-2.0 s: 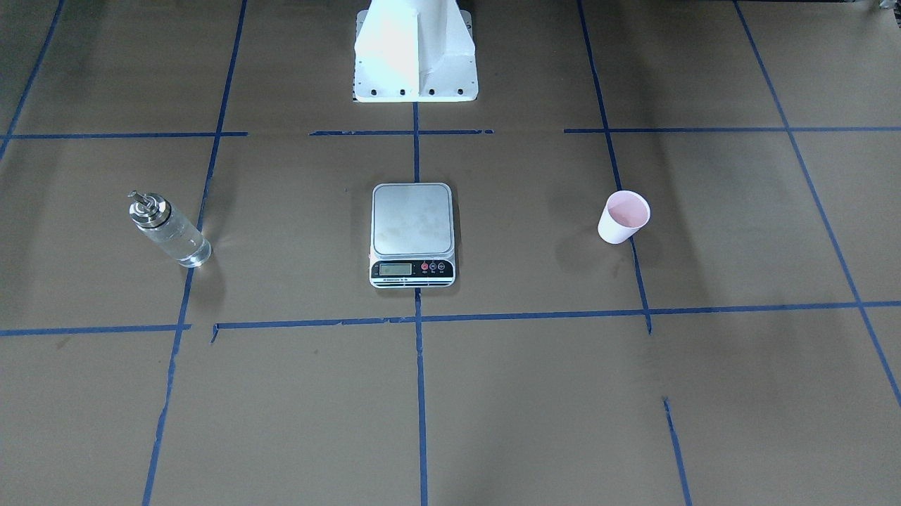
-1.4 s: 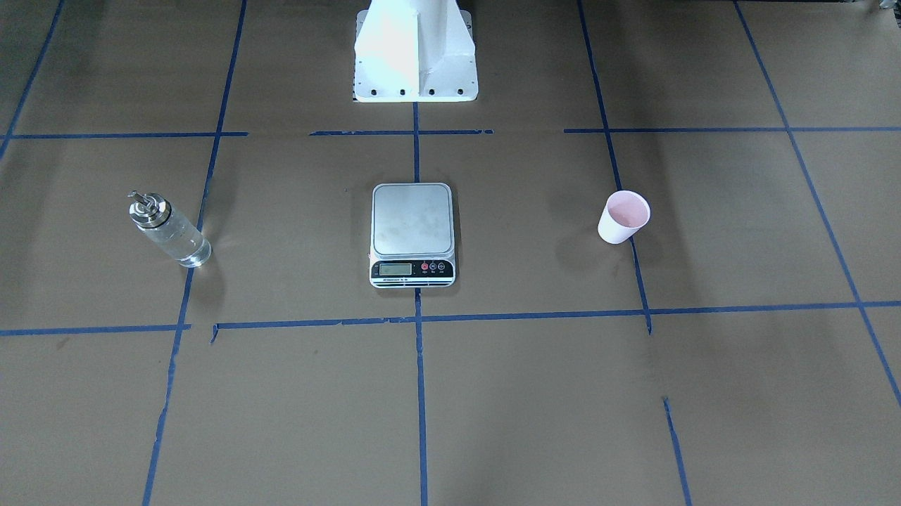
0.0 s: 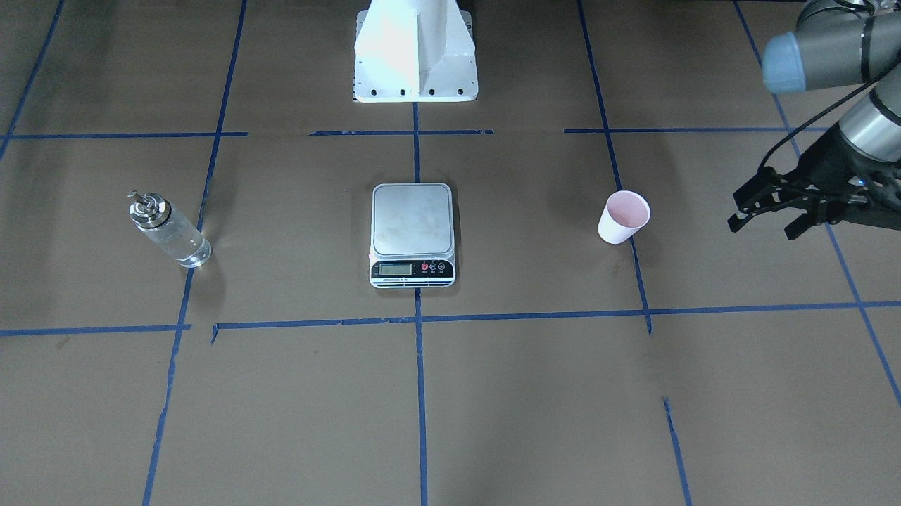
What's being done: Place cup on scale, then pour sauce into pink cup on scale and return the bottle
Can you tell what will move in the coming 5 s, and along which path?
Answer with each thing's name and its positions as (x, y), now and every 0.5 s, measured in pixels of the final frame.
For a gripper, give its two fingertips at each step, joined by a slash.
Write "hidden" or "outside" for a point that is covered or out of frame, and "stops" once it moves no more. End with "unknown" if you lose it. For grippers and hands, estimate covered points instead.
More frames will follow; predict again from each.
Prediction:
pink cup: (622, 218) (622, 218) (622, 218) (622, 218) (622, 218) (622, 216) (621, 203) (515, 185) (452, 192) (404, 201) (407, 201)
robot's left gripper: (785, 236)/(732, 228) (718, 209)/(673, 213) (670, 201)/(629, 209) (667, 204)/(626, 213) (660, 206)/(622, 214) (641, 211)/(634, 213) (638, 197)/(636, 198) (542, 174)/(540, 174) (433, 175)/(431, 175) (420, 187)/(419, 187) (423, 187)/(422, 188)

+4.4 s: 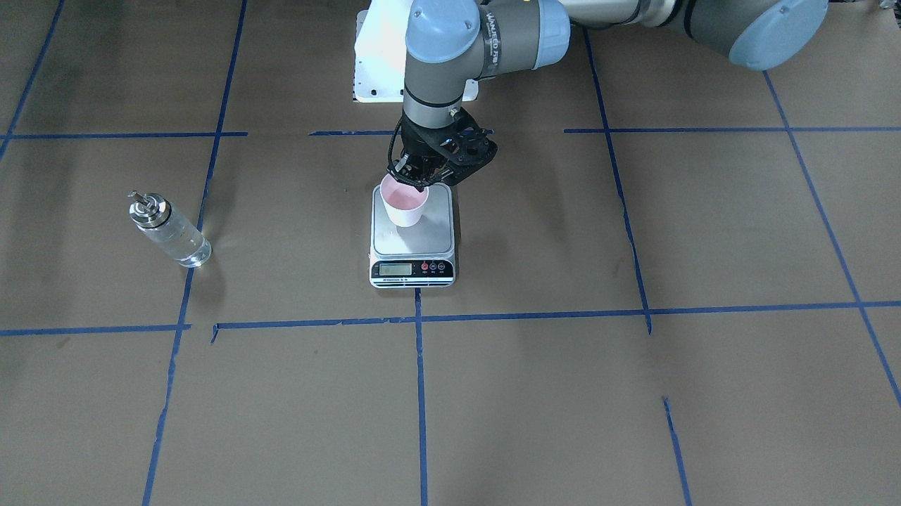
robot's left gripper: (420, 186)/(419, 187) (422, 187)/(420, 188) (431, 188)/(426, 191) (443, 167)/(403, 185) (445, 151)/(398, 167) (483, 159)/(434, 174) (528, 165)/(477, 176) (578, 168)/(526, 174) (663, 182)/(610, 185) (731, 192)/(675, 192) (741, 197)/(684, 196)
robot's right gripper: outside outside outside outside outside (15, 122)/outside (93, 87)/(31, 89) (140, 110)/(82, 113) (171, 152)/(116, 155) (193, 180)/(139, 184) (202, 201)/(148, 203)

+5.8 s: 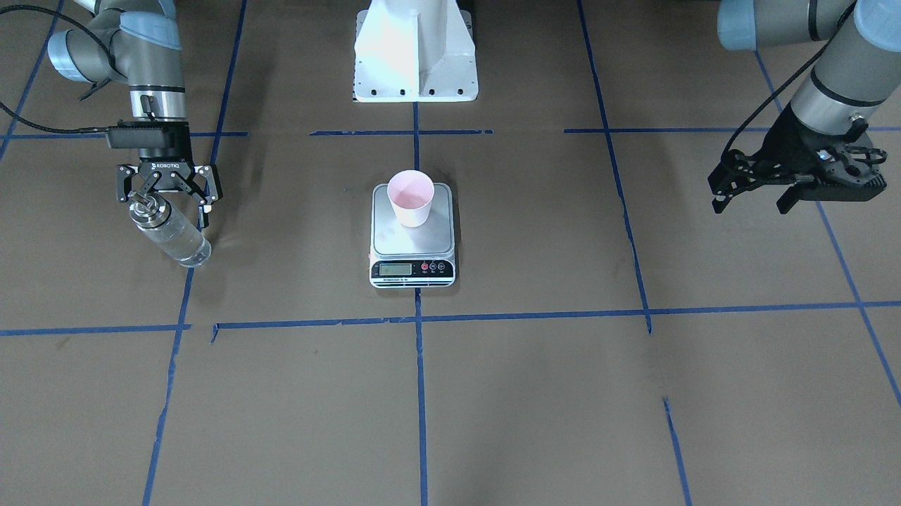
clear glass bottle with metal spout: (172, 232) (172, 232) (172, 232) (172, 232) (172, 232) (163, 234) (172, 236) (195, 237) (228, 230) (260, 221) (282, 214)
robot's left gripper: (777, 211)/(716, 209) (786, 214)/(726, 212) (792, 213)/(732, 212) (792, 213)/(731, 211) (791, 213)/(730, 211) (792, 212)/(731, 211) (834, 209)/(769, 204) outside/(889, 199) outside outside outside
robot's right gripper: (206, 221)/(152, 221) (202, 224)/(146, 224) (205, 227)/(149, 227) (206, 232)/(150, 232) (200, 237)/(149, 237) (192, 242)/(150, 244) (193, 244)/(146, 248) (227, 246)/(177, 253) (252, 254)/(203, 254) (289, 232)/(250, 231) (309, 218)/(280, 213)

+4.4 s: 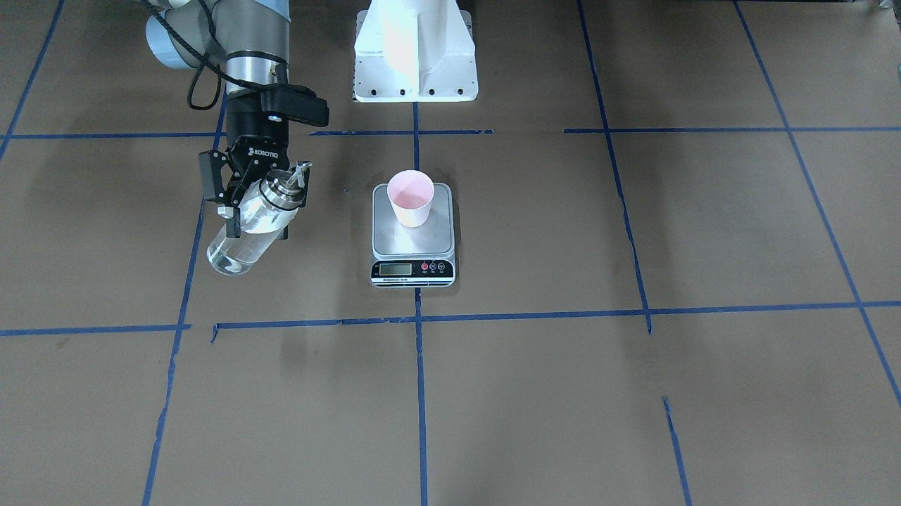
clear glass bottle with metal spout: (256, 222) (279, 216) (295, 211) (298, 212) (301, 210) (303, 206) (305, 203) (307, 201) (310, 200) (318, 201) (326, 202)
robot's right gripper: (282, 236)/(241, 236) (308, 218)/(278, 215) (312, 225)/(288, 217) (313, 227)/(296, 216) (307, 226)/(299, 213) (309, 222)/(307, 209) (307, 219)/(311, 205) (308, 218)/(313, 203) (314, 216)/(314, 201) (323, 221)/(315, 208) (339, 217)/(321, 206)

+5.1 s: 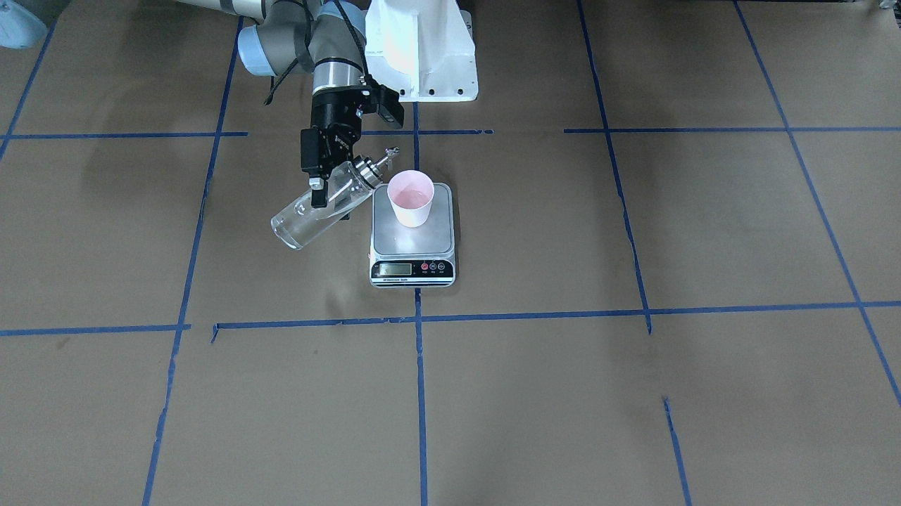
clear glass bottle with metal spout: (328, 202) (322, 190) (295, 189) (252, 197) (218, 203) (202, 206) (187, 209) stops
robot's right gripper: (343, 215)/(323, 205) (350, 204)/(315, 198) (334, 191)/(292, 192) (277, 205)/(236, 207) (234, 215)/(194, 214) (207, 217)/(167, 214) (206, 218)/(168, 215) stops

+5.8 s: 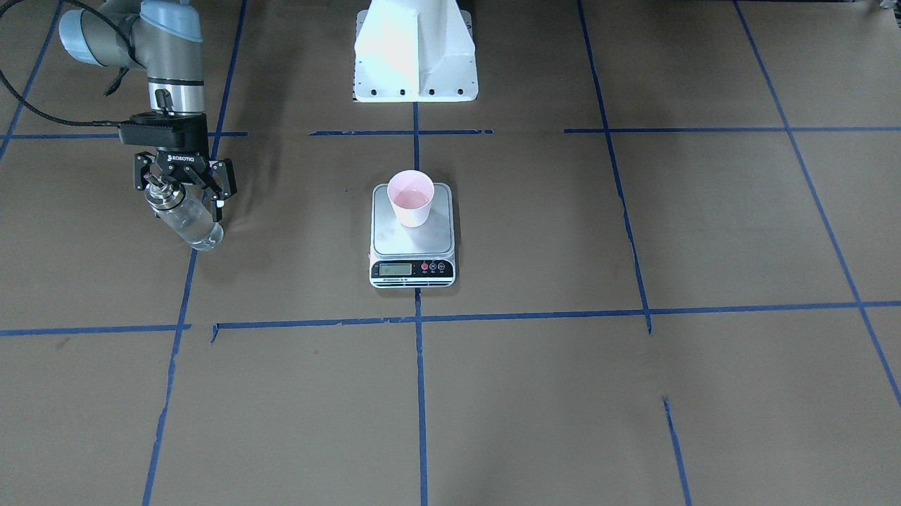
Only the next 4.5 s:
robot's right gripper: (218, 214)/(167, 210) (221, 192)/(171, 187) (235, 134)/(184, 128) (235, 84)/(177, 75) (189, 78)/(118, 75) (56, 117)/outside outside outside outside outside

